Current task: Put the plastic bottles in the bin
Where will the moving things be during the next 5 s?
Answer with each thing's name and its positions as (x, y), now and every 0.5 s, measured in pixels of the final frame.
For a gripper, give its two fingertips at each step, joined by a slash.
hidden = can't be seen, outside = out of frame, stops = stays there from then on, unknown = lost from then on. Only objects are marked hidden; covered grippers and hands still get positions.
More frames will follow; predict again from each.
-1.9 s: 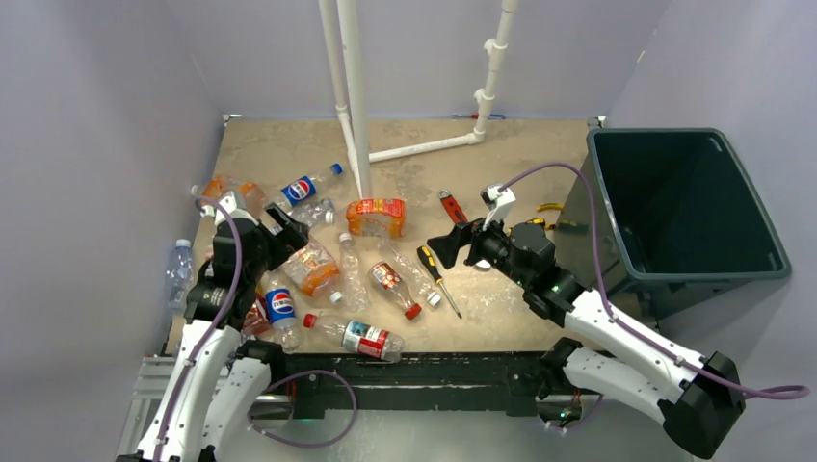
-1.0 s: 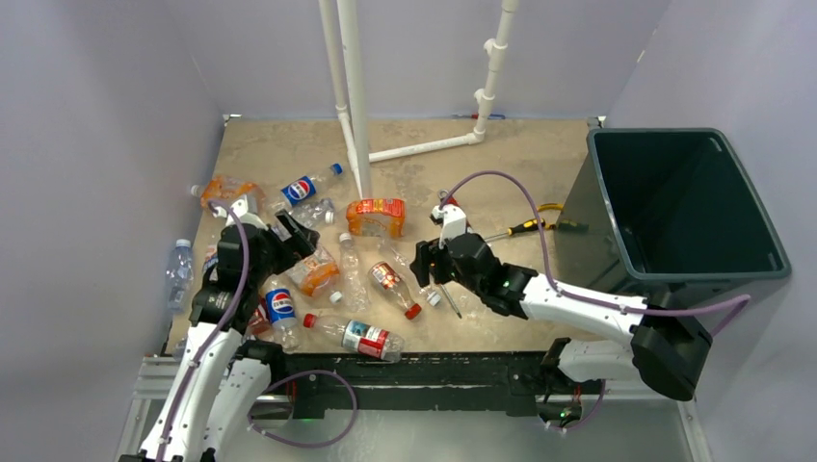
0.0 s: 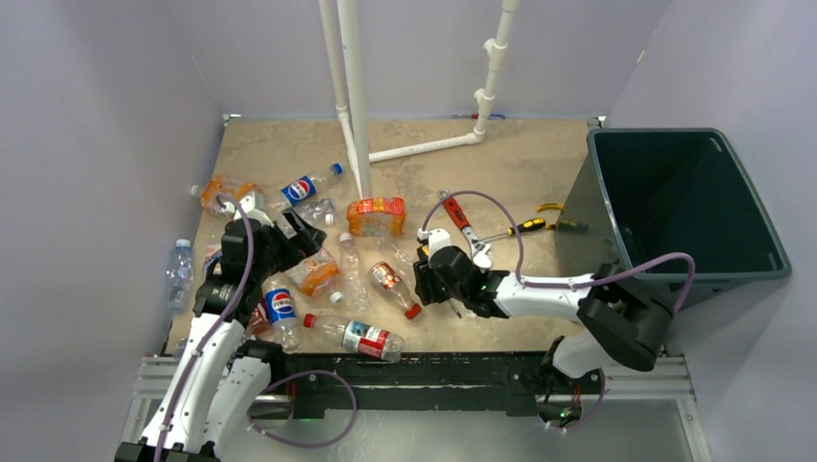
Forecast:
clear bottle with white cap: (408, 269) (407, 250) (393, 236) (390, 239) (405, 252) (414, 259) (409, 258) (410, 260) (409, 260) (403, 254) (402, 247)
robot's left gripper: (294, 250)/(323, 234) (294, 250)/(324, 234) (313, 223)/(338, 216) (329, 185)/(351, 210) (425, 241)/(435, 285) (413, 228)/(426, 278) (411, 237)/(418, 283) (414, 254)/(417, 281) (416, 266)/(417, 279) (401, 250)/(406, 264) (407, 250)/(411, 262)
robot's right gripper: (416, 289)/(432, 282) (421, 283)/(434, 277) (415, 274)/(425, 263) (416, 275)/(426, 263) (434, 282)/(444, 269) (442, 292)/(450, 277) (433, 285)/(441, 269) (439, 284)/(446, 267) (439, 287)/(446, 268) (444, 275)/(462, 231) (434, 239)/(449, 203)

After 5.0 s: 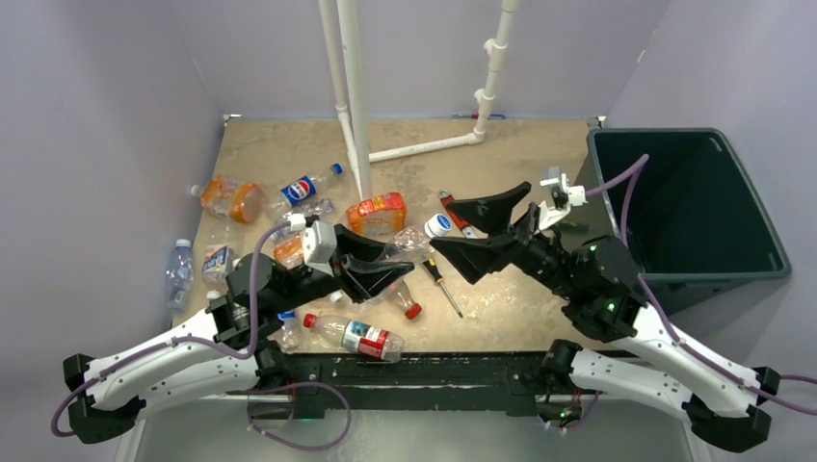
clear bottle with white cap: (402, 246) (401, 245) (445, 200) (563, 128) (632, 134) (642, 146) hidden hidden hidden hidden hidden
robot's left gripper: (408, 249)/(413, 262) (412, 248)/(416, 260) (391, 224)/(412, 262) (350, 218)/(377, 242) (350, 231)/(383, 238) (329, 234)/(360, 230) (337, 240)/(371, 238) (344, 244)/(377, 242) (354, 248)/(388, 248) (361, 252)/(395, 253) (366, 254)/(401, 256)
robot's right gripper: (431, 236)/(445, 202) (422, 222)/(427, 209) (453, 186)/(460, 173) (597, 93)/(614, 95) (670, 94)/(690, 104) (683, 100)/(704, 111) (656, 91)/(675, 100) (603, 102)/(651, 121) (582, 137)/(631, 152) (572, 163)/(614, 175) (589, 170)/(607, 176)

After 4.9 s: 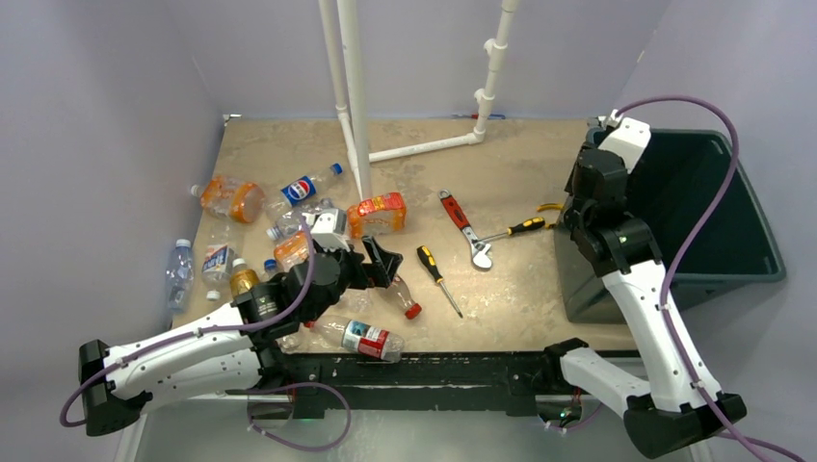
dark green bin: (668, 221) (645, 229) (597, 207) (584, 174) (588, 135) (578, 116) (572, 120) (570, 125) (568, 135) (565, 143) (562, 148)
yellow and black screwdriver: (516, 230) (516, 230) hidden (516, 230) (516, 230) (516, 230) (516, 230) (516, 233) (518, 240) (519, 248) (519, 253)
robot's right gripper: (588, 169)/(612, 177) (591, 169)/(595, 170) (587, 138)/(591, 139) (576, 104)/(581, 105) (576, 50)/(581, 51) (554, 47)/(558, 48) (552, 58)/(555, 59) (546, 62)/(550, 62) (537, 77)/(541, 77) (519, 89)/(523, 90) (507, 92)/(531, 92)

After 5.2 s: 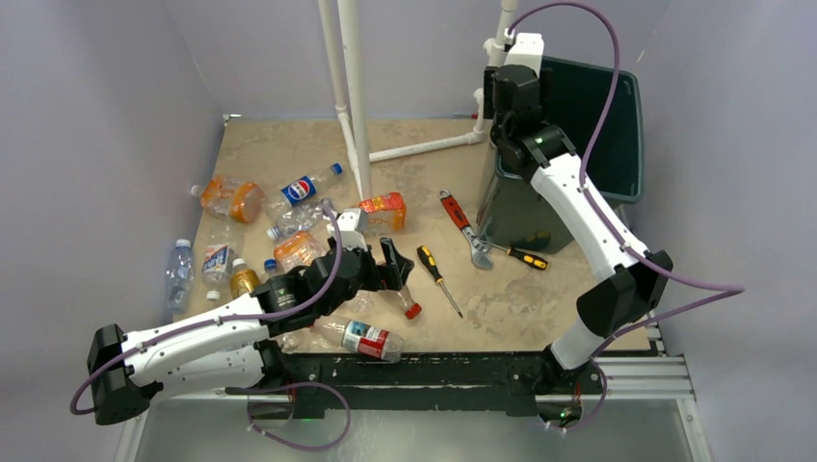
robot's left gripper: (376, 259)/(411, 262) (376, 262)/(411, 265) (378, 263)/(413, 267) (378, 263)/(413, 266) (381, 261)/(416, 265) (371, 260)/(403, 261) (364, 265)/(398, 265) (361, 267)/(395, 266) (361, 268)/(395, 268) (357, 267)/(391, 266) (321, 273)/(360, 264)
robot's right gripper: (503, 95)/(536, 96) (503, 106)/(540, 107) (493, 106)/(537, 108) (503, 78)/(551, 84) (576, 131)/(615, 144) (528, 203)/(535, 204) (515, 221)/(521, 222) (522, 212)/(533, 217) (536, 203)/(552, 214) (500, 214)/(526, 220) (428, 297)/(451, 284)

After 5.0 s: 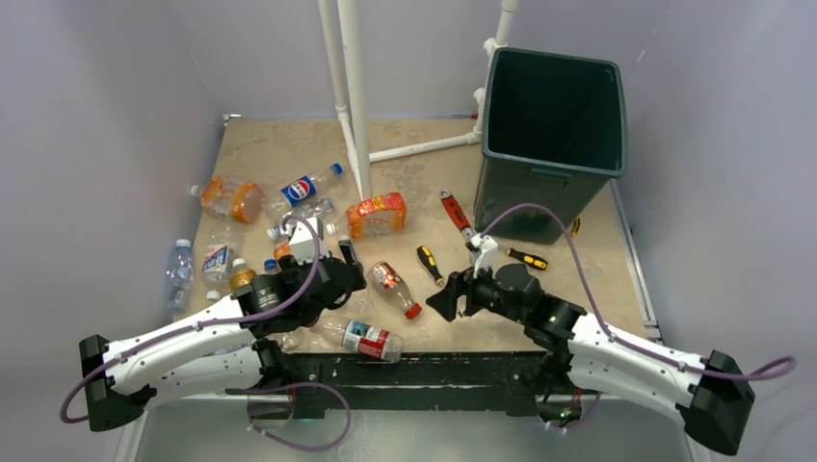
small bottle with red cap and red label: (394, 288) (394, 288) (394, 287) (393, 275) (390, 257) (390, 247) (380, 241) (374, 242) (379, 242) (380, 245) (371, 239)
robot's left gripper: (320, 275)/(359, 266) (316, 290)/(350, 278) (321, 284)/(356, 275) (319, 264)/(356, 257) (353, 218)/(378, 232) (397, 229)/(418, 254) (379, 210)/(402, 237) (358, 209)/(384, 240) (386, 209)/(410, 247) (395, 218)/(408, 239) (398, 218)/(411, 240)
robot's right gripper: (427, 299)/(450, 286) (402, 311)/(429, 292) (401, 311)/(423, 295) (405, 303)/(416, 294) (410, 287)/(417, 273) (406, 287)/(412, 272) (391, 273)/(398, 258) (384, 275)/(391, 259) (384, 275)/(391, 258) (383, 280)/(389, 262) (385, 283)/(391, 263)

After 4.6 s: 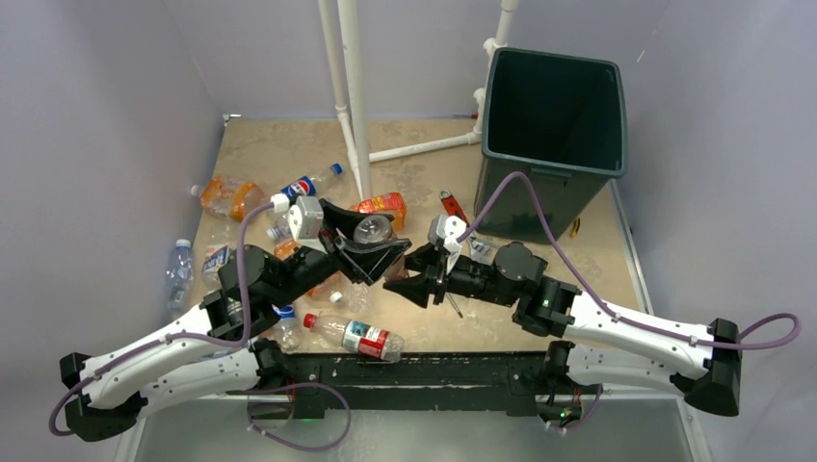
small bottle with red cap and red label: (380, 246) (368, 236) (344, 215) (344, 217) (345, 220) (348, 218) (376, 204) (392, 211) (390, 231) (384, 244) (379, 251)
robot's left gripper: (396, 218)/(410, 239) (391, 215)/(406, 236) (332, 172)/(340, 187) (325, 176)/(317, 189) (333, 176)/(324, 189) (335, 176)/(326, 189) (318, 170)/(321, 192) (356, 171)/(398, 202) (389, 191)/(411, 244) (391, 227)/(401, 278) (396, 244)/(400, 272)
robot's right gripper: (384, 281)/(389, 263) (383, 294)/(396, 253) (415, 282)/(420, 234) (393, 261)/(395, 217) (399, 260)/(396, 215) (379, 248)/(377, 219) (397, 232)/(400, 212) (429, 243)/(441, 228) (423, 259)/(435, 244) (416, 258)/(425, 240) (407, 269)/(414, 249)

